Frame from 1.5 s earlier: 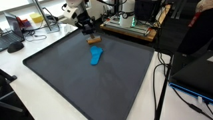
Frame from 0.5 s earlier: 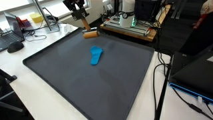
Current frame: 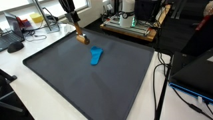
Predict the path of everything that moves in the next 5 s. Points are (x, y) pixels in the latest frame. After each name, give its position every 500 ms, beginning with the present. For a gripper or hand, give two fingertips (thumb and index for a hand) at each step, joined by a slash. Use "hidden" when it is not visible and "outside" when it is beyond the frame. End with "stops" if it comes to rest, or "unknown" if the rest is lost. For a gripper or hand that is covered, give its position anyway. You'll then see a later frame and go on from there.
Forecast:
wooden hand roller: (81, 35) (81, 37) (81, 38) (80, 39) (79, 41) (81, 42) (83, 44) (84, 46) (84, 41) (86, 41) (89, 40)
robot gripper: (72, 19)/(77, 20) (72, 21)/(76, 23) (73, 24)/(75, 25) (73, 26)/(74, 28) (72, 28)/(70, 30) (74, 30)/(71, 33) (77, 34)/(74, 37) (79, 35)/(77, 38) (81, 29)/(79, 31) (85, 28)/(84, 30) (89, 27)/(89, 30)

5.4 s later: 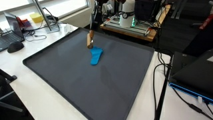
wooden hand roller: (91, 39) (96, 41) (101, 42) (102, 42) (103, 43) (102, 43) (101, 43) (100, 44) (99, 45) (95, 43) (90, 41)
robot gripper: (93, 27)/(93, 30) (100, 30)/(101, 33) (106, 32)/(107, 35) (108, 33)/(108, 36) (109, 35)/(110, 37) (110, 35)/(110, 38) (112, 36)/(111, 39) (113, 38)/(111, 42) (113, 40)/(110, 44) (107, 38)/(105, 42) (98, 33)/(98, 36)

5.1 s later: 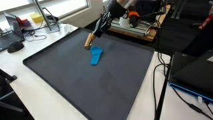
wooden hand roller: (90, 41) (85, 38) (85, 35) (86, 33) (90, 36) (92, 42) (95, 47) (96, 50) (97, 50) stops
robot gripper: (97, 32)/(97, 35) (89, 26)/(90, 29) (87, 22)/(88, 24) (85, 18)/(89, 21) (87, 19)/(92, 22) (89, 27)/(94, 30) (90, 34)/(96, 37) (91, 37)/(97, 40) stops

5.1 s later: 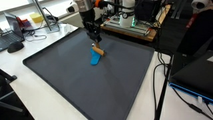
wooden hand roller: (98, 49) (99, 49) (99, 49) (99, 48) (100, 47) (101, 47) (101, 46) (104, 43) (112, 38) (106, 38) (99, 32)
robot gripper: (93, 38)/(98, 40) (93, 37)/(99, 40) (93, 37)/(99, 39) (94, 36)/(100, 39) (95, 36)/(101, 38) (95, 35)/(101, 38) (96, 34)/(102, 37) (99, 34)/(105, 36) (106, 31)/(111, 33) (99, 28)/(104, 30) (94, 19)/(97, 21)

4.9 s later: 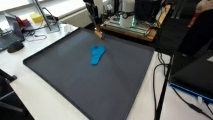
wooden hand roller: (99, 33) (97, 30) (99, 31) (101, 33) (103, 35) (104, 37) (103, 39) (103, 43) (101, 45) (98, 46) (96, 47)
robot gripper: (94, 20)/(97, 22) (94, 16)/(95, 18) (98, 18)/(99, 20) (102, 21)/(103, 23) (107, 24)/(108, 27) (111, 29)/(111, 32) (113, 34)/(111, 38) (113, 40)/(110, 45) (110, 43)/(107, 47) (106, 43)/(103, 47) (102, 43)/(99, 48)

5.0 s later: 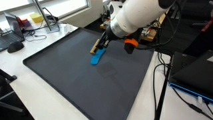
wooden hand roller: (96, 47) (91, 45) (87, 43) (88, 41) (89, 39) (88, 38) (86, 37) (85, 37) (83, 38) (81, 41) (80, 43)
robot gripper: (102, 43)/(99, 48) (94, 39)/(93, 43) (87, 34)/(86, 38) (85, 31)/(85, 34) (84, 28)/(84, 31) (82, 26)/(82, 29) (79, 24)/(80, 26) (77, 22)/(78, 25) (74, 24)/(74, 27) (71, 29)/(70, 32) (69, 32)/(68, 36)
human hand: outside outside outside outside outside outside outside outside (167, 1)/(170, 6) (159, 8)/(162, 14) (156, 13)/(159, 19)

